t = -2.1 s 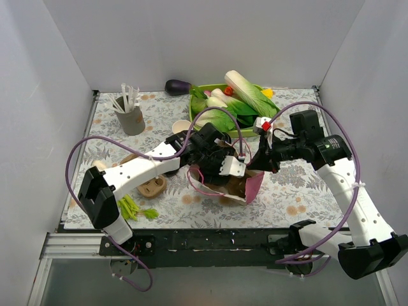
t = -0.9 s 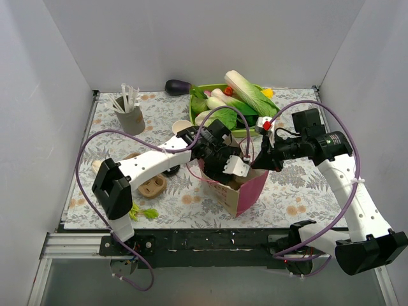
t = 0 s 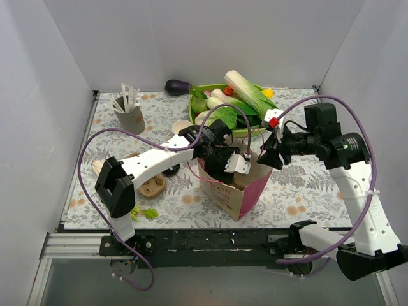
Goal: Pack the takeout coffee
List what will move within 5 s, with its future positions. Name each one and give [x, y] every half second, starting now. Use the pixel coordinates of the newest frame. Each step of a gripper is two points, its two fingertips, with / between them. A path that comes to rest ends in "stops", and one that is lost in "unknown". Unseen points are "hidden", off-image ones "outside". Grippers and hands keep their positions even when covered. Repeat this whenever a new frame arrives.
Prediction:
brown and pink paper bag: [235, 181] [235, 181] [235, 181] [233, 182] [231, 181] [229, 180] [229, 180] [229, 180] [229, 179] [227, 177] [220, 173]
brown pulp cup carrier: [231, 185] [231, 185] [231, 185] [231, 185] [230, 185] [229, 185] [229, 185] [229, 185] [229, 185] [228, 183] [227, 178]
robot's left gripper: [225, 165]/[219, 182] [225, 165]/[220, 182] [224, 164]/[221, 181] [223, 164]/[220, 184] [224, 161]/[223, 184] [227, 153]/[228, 177] [230, 148]/[232, 173] [228, 148]/[230, 174] [221, 153]/[224, 178] [219, 153]/[222, 178] [220, 166]/[215, 191]
robot's right gripper: [257, 160]/[261, 148] [264, 154]/[272, 139] [264, 153]/[273, 139] [264, 152]/[273, 137] [263, 152]/[271, 137] [261, 151]/[270, 136] [260, 150]/[269, 136] [258, 152]/[266, 139] [247, 158]/[255, 146] [247, 153]/[247, 153] [241, 154]/[241, 154]

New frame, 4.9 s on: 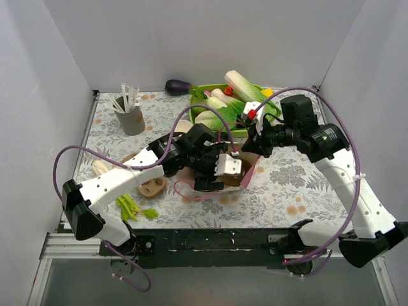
brown and pink paper bag: [220, 170] [222, 183] [222, 190] [222, 189] [225, 184] [228, 178] [232, 173] [235, 170] stops
brown pulp cup carrier: [226, 175] [231, 187] [230, 185] [229, 185] [231, 184] [232, 183] [234, 182] stops
robot's left gripper: [218, 163]/[215, 188] [219, 173]/[209, 196] [216, 178]/[205, 201] [215, 182]/[211, 192] [215, 182]/[213, 188] [224, 164]/[225, 169] [227, 152]/[229, 155] [229, 141]/[230, 143] stops
robot's right gripper: [242, 147]/[242, 147] [243, 163]/[243, 163] [244, 170]/[244, 170] [244, 169]/[244, 169] [243, 170]/[243, 170] [247, 167]/[247, 167] [250, 170]/[254, 157] [248, 165]/[249, 140] [238, 164]/[237, 140] [236, 165]/[233, 141] [234, 163]/[231, 141]

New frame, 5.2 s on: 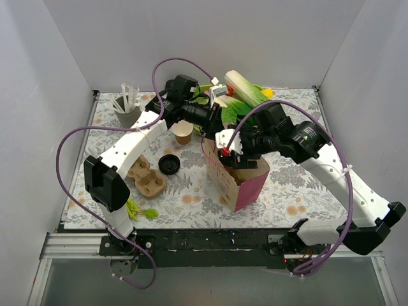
brown and pink paper bag: [236, 170] [236, 170] [238, 173] [240, 177] [242, 179] [241, 180] [244, 179] [247, 177] [247, 179] [247, 182] [243, 179]
paper coffee cup with black lid: [230, 157] [233, 157] [235, 159] [236, 161] [238, 166] [244, 171] [247, 172] [250, 174] [253, 178] hidden hidden
robot's left gripper: [230, 140]/[231, 142] [219, 109]/[225, 118] [209, 123]/[218, 130] [207, 154]/[211, 160] [192, 137]/[196, 148] [229, 134]/[230, 150] [232, 145]/[232, 146] [233, 154]/[233, 155] [232, 158]/[232, 159] [231, 143]/[235, 165] [198, 117]/[210, 125]
robot's right gripper: [234, 162]/[231, 141] [236, 166]/[236, 144] [234, 171]/[239, 151] [237, 166]/[244, 148] [240, 173]/[243, 154] [248, 180]/[251, 159] [249, 181]/[252, 160] [253, 182]/[255, 161] [259, 190]/[260, 169] stops

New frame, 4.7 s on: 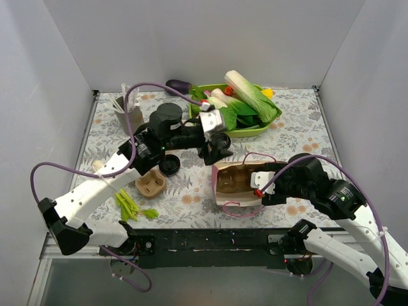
brown and pink paper bag: [247, 184] [241, 177] [239, 174] [239, 174] [240, 173] [240, 171] [239, 169] [237, 162] [238, 159] [245, 170] [249, 178]
brown pulp cup carrier: [237, 180] hidden [237, 171] [237, 171] [236, 171] [235, 171] [235, 170] [233, 168] hidden hidden hidden
robot's left gripper: [226, 129]/[233, 151] [204, 130]/[214, 138] [211, 140]/[217, 146] [211, 138]/[218, 144] [210, 137]/[217, 143] [209, 136]/[216, 142] [209, 136]/[215, 142] [203, 132]/[210, 137] [201, 130]/[209, 135] [198, 124]/[207, 131] [206, 123]/[211, 137]
robot's right gripper: [264, 190]/[266, 170] [260, 188]/[261, 168] [250, 177]/[251, 158] [248, 176]/[249, 157] [249, 175]/[250, 156] [248, 174]/[249, 156] [246, 173]/[246, 155] [245, 168]/[243, 150] [246, 169]/[244, 152] [256, 185]/[253, 168] [262, 192]/[260, 176]

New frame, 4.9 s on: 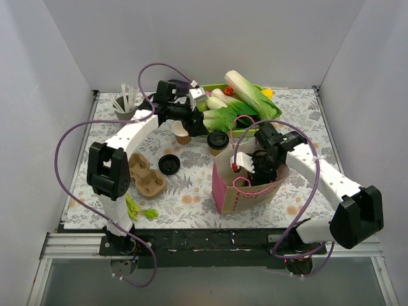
brown and pink paper bag: [249, 178] [251, 177] [252, 176] [252, 175] [252, 174] [252, 172] [251, 170] [257, 171] [258, 172] stops
robot's left gripper: [204, 120]/[210, 133] [216, 134]/[217, 150] [221, 132]/[221, 147] [221, 130]/[222, 146] [222, 130]/[223, 145] [222, 135]/[225, 146] [208, 151]/[211, 158] [208, 141]/[214, 155] [230, 109]/[234, 127] [241, 131]/[244, 143] [239, 131]/[241, 144]
robot's right gripper: [261, 191]/[258, 175] [262, 189]/[260, 170] [266, 194]/[264, 175] [264, 193]/[264, 174] [264, 193]/[264, 173] [264, 191]/[265, 170] [261, 190]/[263, 169] [267, 191]/[271, 170] [267, 195]/[271, 173] stops

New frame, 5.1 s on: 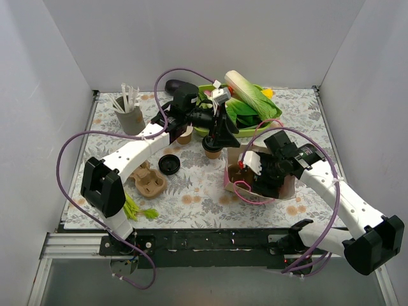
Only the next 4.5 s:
brown and pink paper bag: [259, 173] [262, 170] [266, 168] stops
paper coffee cup with black lid: [213, 146] [213, 146] [213, 146] [213, 146] [213, 146] [213, 146] [213, 146] [212, 148] [214, 136] [218, 122]
robot's left gripper: [239, 132]/[240, 145] [245, 129]/[248, 138] [249, 121]/[253, 131] [217, 106]/[222, 126] [212, 134]/[214, 151] [215, 131]/[217, 150] [215, 134]/[217, 149] [214, 136]/[216, 149] [211, 133]/[214, 147] [214, 114]/[219, 129]
robot's right gripper: [264, 194]/[267, 173] [267, 193]/[268, 170] [265, 165]/[271, 141] [268, 151]/[279, 126] [266, 146]/[278, 122] [268, 147]/[281, 123] [267, 146]/[280, 123] [270, 136]/[287, 113] [284, 145]/[303, 125] [288, 151]/[303, 133]

